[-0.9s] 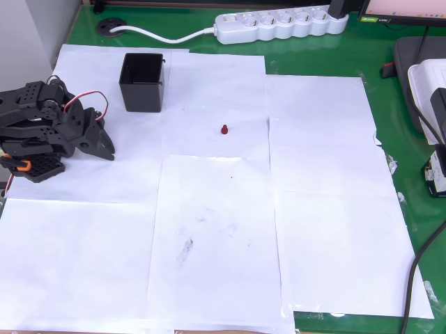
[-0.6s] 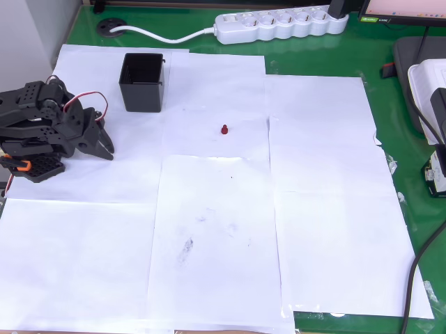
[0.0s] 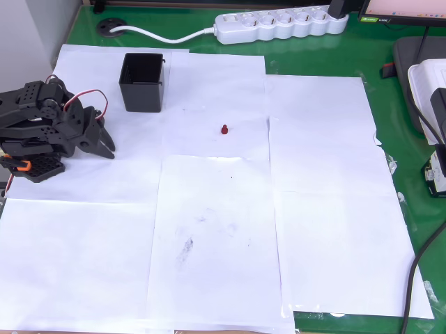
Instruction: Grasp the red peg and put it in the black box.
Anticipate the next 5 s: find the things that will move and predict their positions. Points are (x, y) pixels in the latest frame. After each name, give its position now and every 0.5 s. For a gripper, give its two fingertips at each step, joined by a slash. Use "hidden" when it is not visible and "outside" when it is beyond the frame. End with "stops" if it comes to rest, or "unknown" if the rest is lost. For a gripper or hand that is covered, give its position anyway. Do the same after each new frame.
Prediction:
black robot gripper: (114, 158)/(115, 150) (117, 148)/(117, 143) (135, 113)/(135, 109) (160, 127)/(160, 123) (176, 137)/(173, 128) (178, 141)/(170, 121) (192, 142)/(182, 119) (208, 141)/(197, 118) (224, 141)/(213, 118) (227, 141)/(217, 121) (230, 142)/(222, 125)

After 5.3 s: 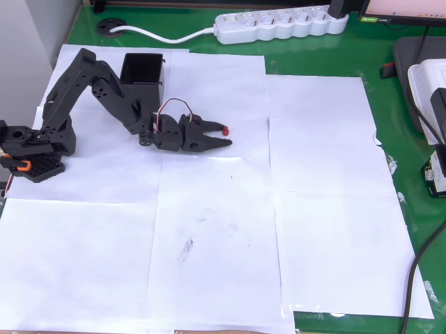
red peg: (226, 131) (229, 137) (228, 137) (229, 118) (218, 68) (176, 26) hidden hidden hidden (141, 83) (141, 83)
black robot gripper: (232, 143)/(225, 127) (231, 142)/(229, 135) (231, 142)/(228, 135) (232, 123)/(229, 115) (220, 72)/(217, 65) (175, 35)/(172, 27) (164, 48)/(162, 41) (153, 61)/(152, 55) (144, 67)/(144, 62) (145, 43)/(144, 36) (126, 107)/(126, 100)

